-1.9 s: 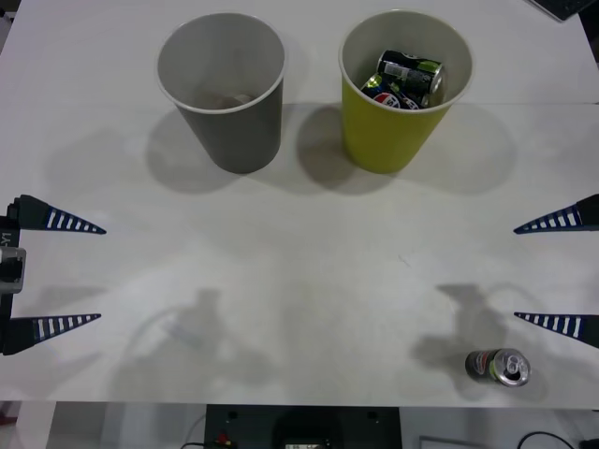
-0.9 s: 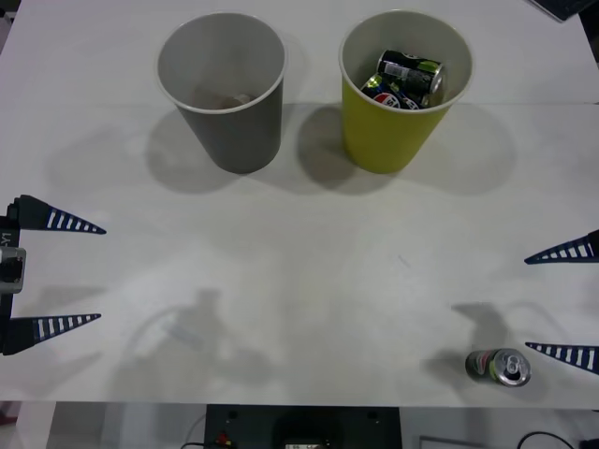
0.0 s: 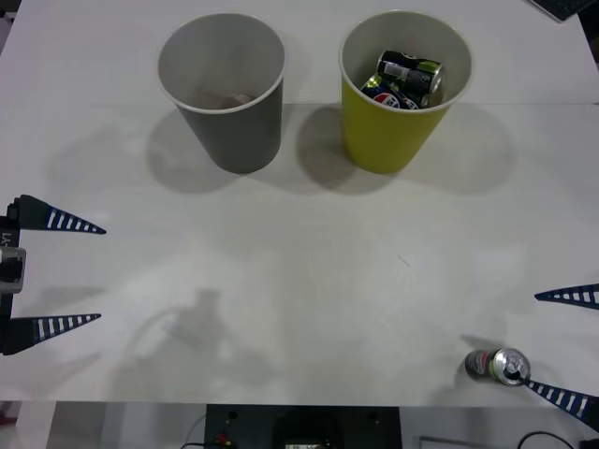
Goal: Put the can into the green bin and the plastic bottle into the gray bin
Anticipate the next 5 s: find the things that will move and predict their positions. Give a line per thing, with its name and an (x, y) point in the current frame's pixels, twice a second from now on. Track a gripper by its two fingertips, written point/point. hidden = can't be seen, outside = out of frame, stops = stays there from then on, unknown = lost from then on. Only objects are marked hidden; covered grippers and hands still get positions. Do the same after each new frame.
robot's right gripper: (526, 378)/(541, 300) (533, 389)/(558, 316) (569, 414)/(585, 334) outside outside (580, 436)/(592, 361) (535, 416)/(557, 354) (500, 408)/(524, 350) (470, 396)/(496, 340) (456, 387)/(483, 332) (463, 365)/(472, 348)

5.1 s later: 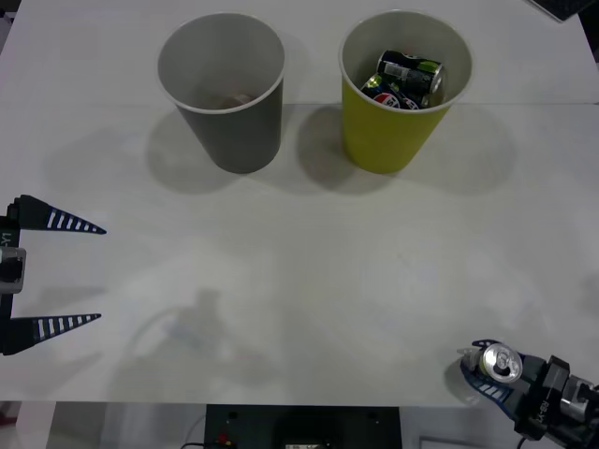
black Pepsi can: (493, 362) (503, 348) (516, 324) (522, 297) (520, 264) (527, 220) (538, 150) (516, 73) (470, 36) (431, 50) (416, 86)
robot's right gripper: (465, 363)/(471, 350) (476, 348)/(478, 343) (492, 325)/(493, 321) (501, 297)/(503, 292) (497, 265)/(500, 261) (502, 222)/(505, 220) (513, 159)/(516, 156) (497, 85)/(500, 82) (446, 38)/(450, 36) (412, 34)/(433, 24) (414, 44)/(456, 18)

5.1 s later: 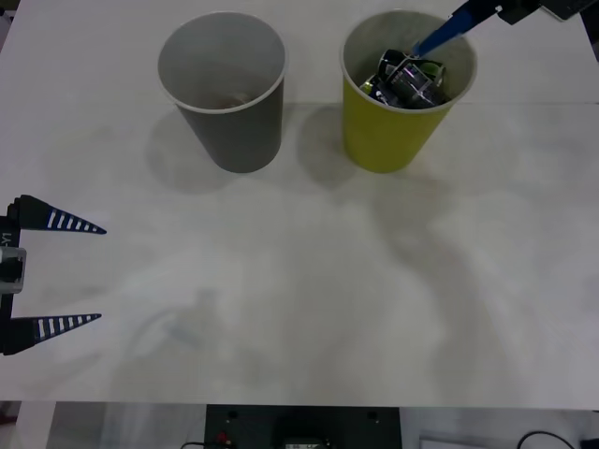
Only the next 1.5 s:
robot's right gripper: (426, 45)/(464, 20) (479, 94)/(505, 57) (530, 171)/(543, 111) (554, 253)/(557, 181)

